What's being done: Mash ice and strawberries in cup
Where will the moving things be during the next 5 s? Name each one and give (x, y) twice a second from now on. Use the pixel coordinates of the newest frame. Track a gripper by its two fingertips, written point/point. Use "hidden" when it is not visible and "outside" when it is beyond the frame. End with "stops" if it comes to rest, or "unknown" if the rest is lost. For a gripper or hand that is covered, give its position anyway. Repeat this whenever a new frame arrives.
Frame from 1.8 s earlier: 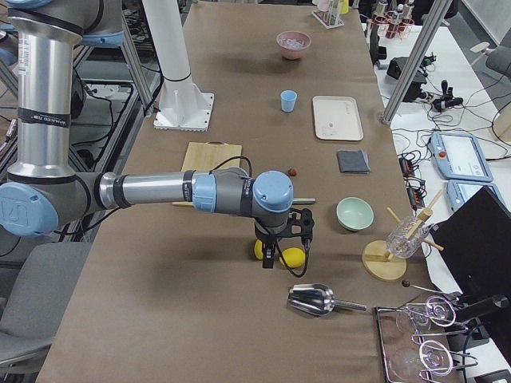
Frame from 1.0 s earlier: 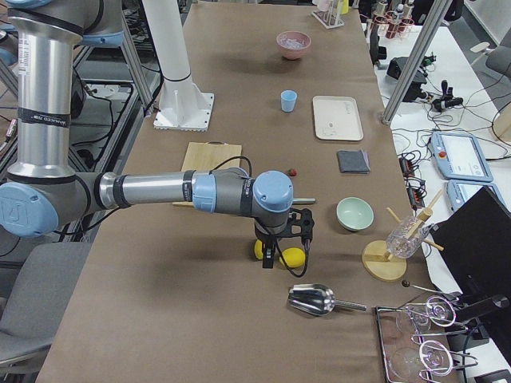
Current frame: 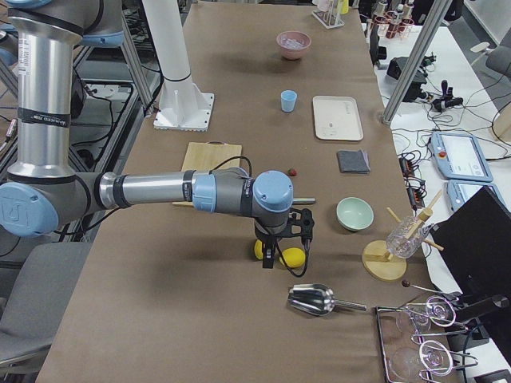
robot's left gripper: outside outside outside outside outside outside outside outside outside outside (298, 2)/(298, 8)

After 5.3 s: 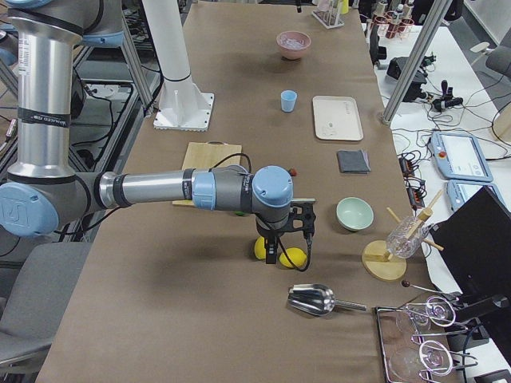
clear ice cube: (289, 43) (289, 43) (289, 43) (289, 43) (289, 43) (289, 43) (289, 43) (289, 43) (290, 42) (300, 32) (307, 27)
robot's left gripper: (299, 9)/(298, 15) (297, 21)/(296, 28) (294, 26)/(294, 33) (293, 30)/(291, 38) (290, 35)/(289, 43) (290, 39)/(288, 46) (290, 41)/(289, 47) (290, 42)/(289, 47) (290, 43)/(290, 45) (298, 31)/(298, 33) (309, 27)/(309, 28)
robot's right gripper: (271, 229)/(271, 257) (272, 228)/(272, 257) (272, 228)/(272, 257) (272, 228)/(272, 257) (272, 228)/(272, 257) (272, 228)/(272, 257) (272, 228)/(272, 257) (272, 228)/(273, 257) (272, 228)/(272, 257) (275, 226)/(276, 255) (281, 223)/(282, 251)

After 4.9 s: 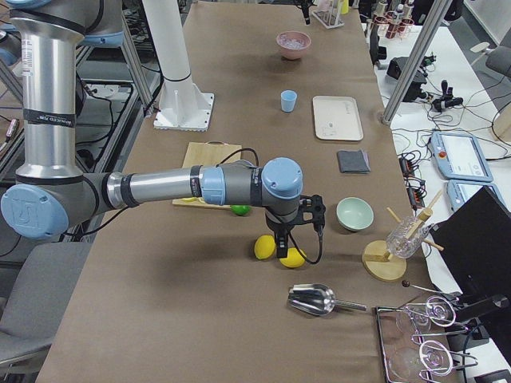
clear ice cube: (308, 24) (303, 43) (297, 63) (291, 82) (291, 87) (291, 89) hidden hidden hidden hidden hidden
robot's left gripper: (307, 26)/(307, 28) (306, 46)/(307, 47) (294, 71)/(294, 72) (291, 84)/(292, 85) (289, 89)/(290, 90) (291, 91)/(292, 92) (291, 90)/(292, 93) (294, 80)/(296, 86) (304, 48)/(304, 56) (309, 23)/(308, 33) (306, 18)/(306, 27)

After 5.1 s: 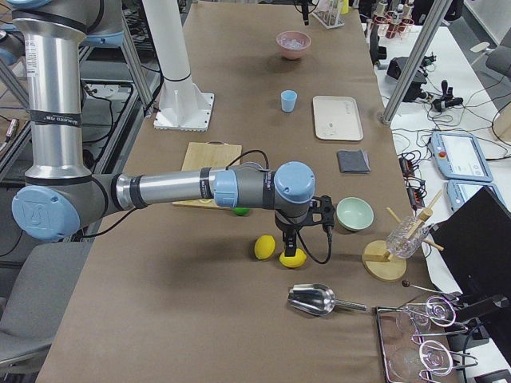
robot's left gripper: (306, 18)/(306, 28) (303, 20)/(304, 30) (298, 30)/(301, 40) (297, 39)/(299, 48) (295, 41)/(297, 50) (295, 42)/(296, 49) (294, 42)/(295, 49) (294, 43)/(295, 50) stops

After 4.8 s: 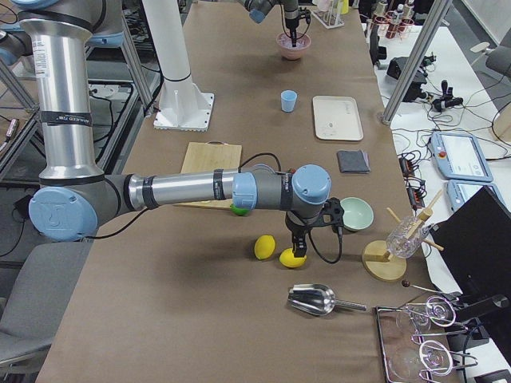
clear ice cube: (295, 46) (299, 39) (303, 38) (305, 48) (303, 60) (296, 77) (291, 89) hidden hidden hidden hidden
robot's left gripper: (293, 46)/(294, 50) (294, 45)/(295, 48) (304, 30)/(304, 33) (310, 39)/(311, 40) (298, 67)/(299, 68) (291, 86)/(291, 88) (290, 91)/(290, 93) (289, 93)/(289, 95) (290, 84)/(291, 90) (298, 55)/(298, 63) (303, 28)/(300, 38)

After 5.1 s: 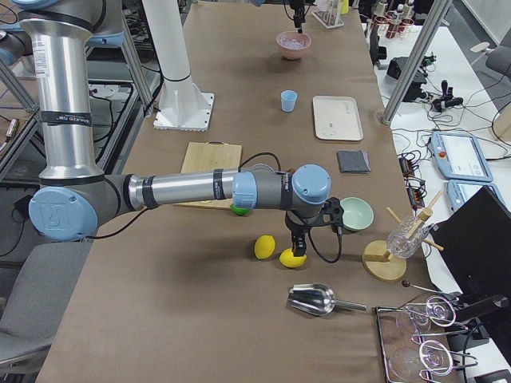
robot's left gripper: (302, 27)/(300, 36) (297, 24)/(295, 34) (295, 29)/(294, 38) (295, 31)/(290, 40) (292, 33)/(283, 41) (288, 33)/(279, 39) (291, 31)/(282, 37) (292, 32)/(284, 38) (291, 33)/(284, 38) stops

